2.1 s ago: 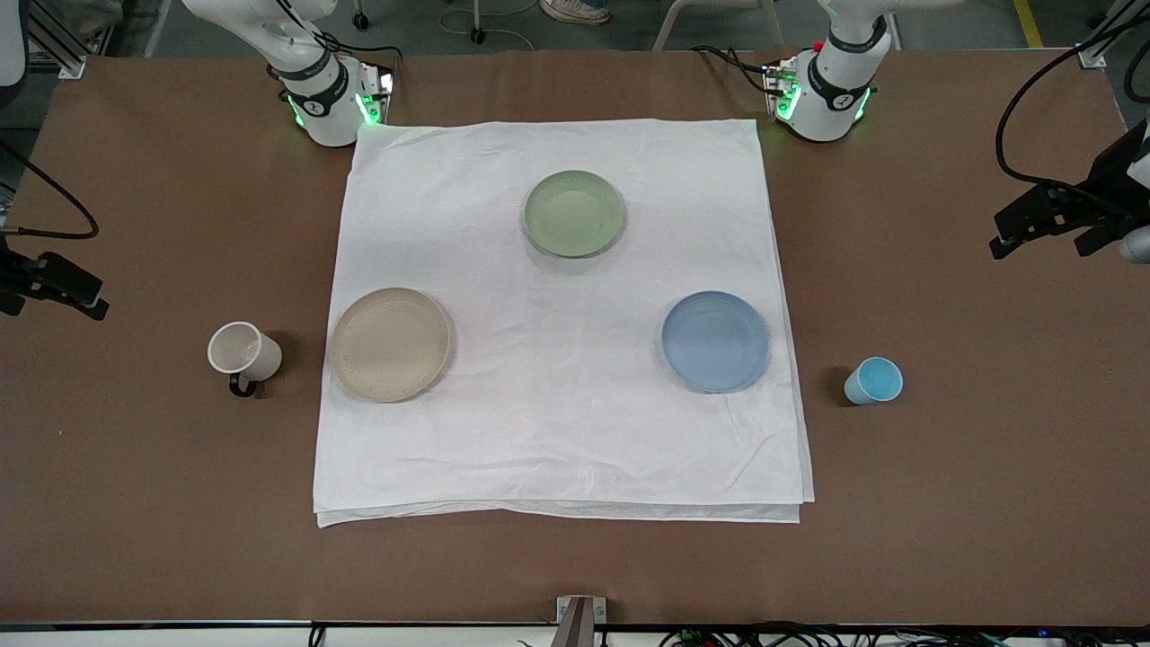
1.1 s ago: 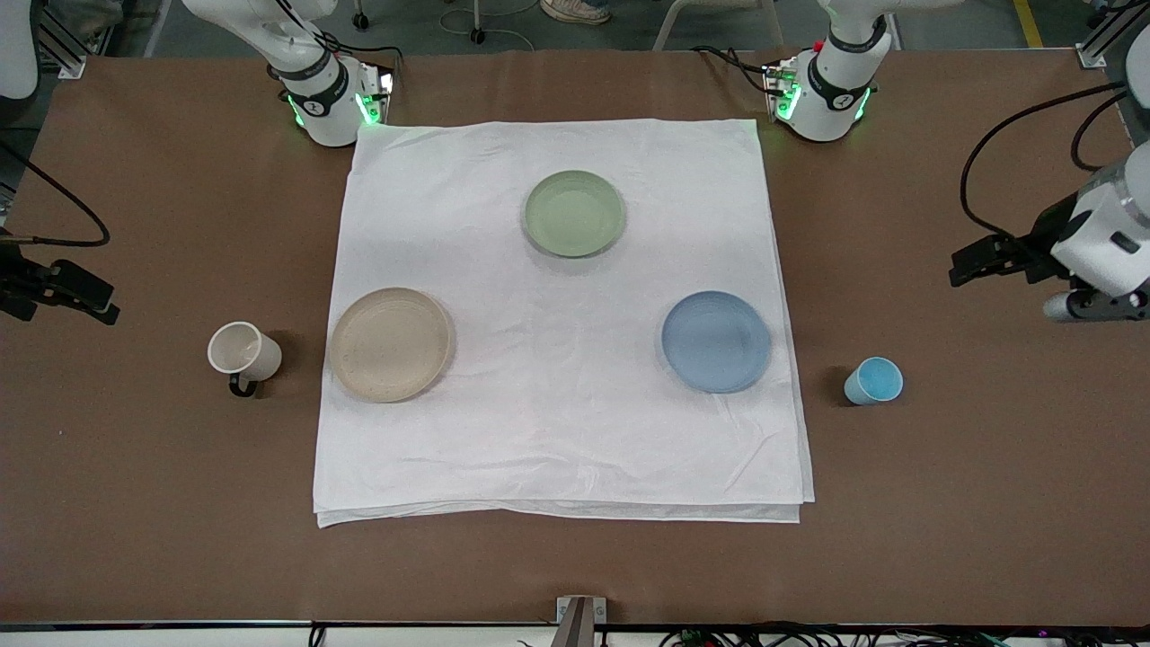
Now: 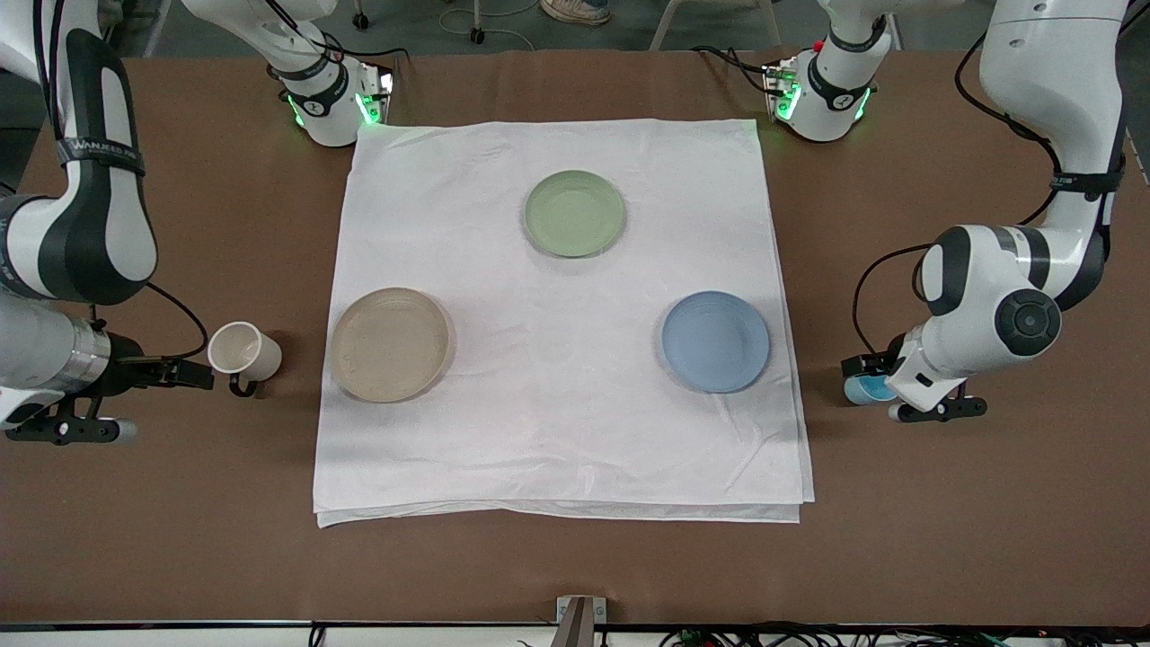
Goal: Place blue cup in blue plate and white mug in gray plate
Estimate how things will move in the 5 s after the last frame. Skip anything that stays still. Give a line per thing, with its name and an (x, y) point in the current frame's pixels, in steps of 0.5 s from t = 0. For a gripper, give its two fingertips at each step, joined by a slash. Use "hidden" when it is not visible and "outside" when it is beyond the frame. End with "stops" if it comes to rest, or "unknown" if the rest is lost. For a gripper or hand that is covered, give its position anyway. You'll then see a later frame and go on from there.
blue cup: (873, 381) (873, 381) (873, 381) (873, 381) (846, 370) (794, 357) (723, 343) stops
white mug with black handle: (244, 354) (244, 354) (244, 354) (244, 354) (244, 354) (244, 354) (244, 354) (248, 354) (250, 346) (306, 337) (351, 333)
robot's left gripper: (849, 373)/(899, 367) (843, 372)/(879, 368) (844, 380)/(869, 377) (855, 380)/(858, 380) (853, 371)/(855, 371) (748, 341)/(750, 340) (701, 335)/(703, 335) (699, 339)/(701, 339) (689, 343)/(710, 337) (694, 336)/(744, 326) (830, 246)/(896, 248)
robot's right gripper: (149, 381)/(209, 382) (153, 392)/(207, 396) (187, 408)/(238, 412) (204, 400)/(252, 404) (215, 390)/(261, 391) (228, 386)/(258, 385) (236, 383)/(255, 383) (245, 382)/(250, 382) (248, 376)/(253, 376) (303, 368)/(308, 367) (377, 364)/(381, 363)

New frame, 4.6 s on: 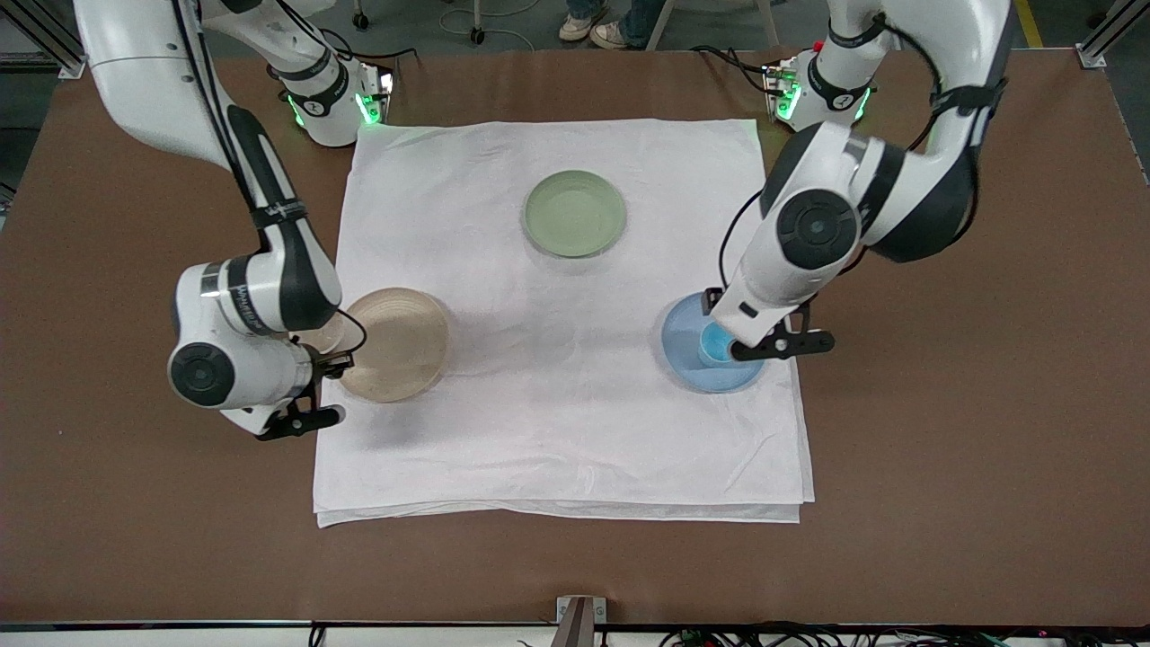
white mug with black handle: (331, 334) (360, 332) (383, 331) stops
robot's left gripper: (720, 310)/(774, 304) (873, 227)/(943, 229) (972, 208)/(1046, 207) (989, 237)/(1065, 236) (995, 257)/(1073, 257) stops
robot's right gripper: (333, 365)/(337, 364) (378, 365)/(382, 364) (382, 362)/(386, 361) (372, 364)/(391, 362) (325, 351)/(379, 351) (207, 360)/(271, 367) (64, 351)/(134, 360) (2, 347)/(77, 356) (8, 316)/(85, 318) (14, 289)/(89, 291) (21, 283)/(95, 287)

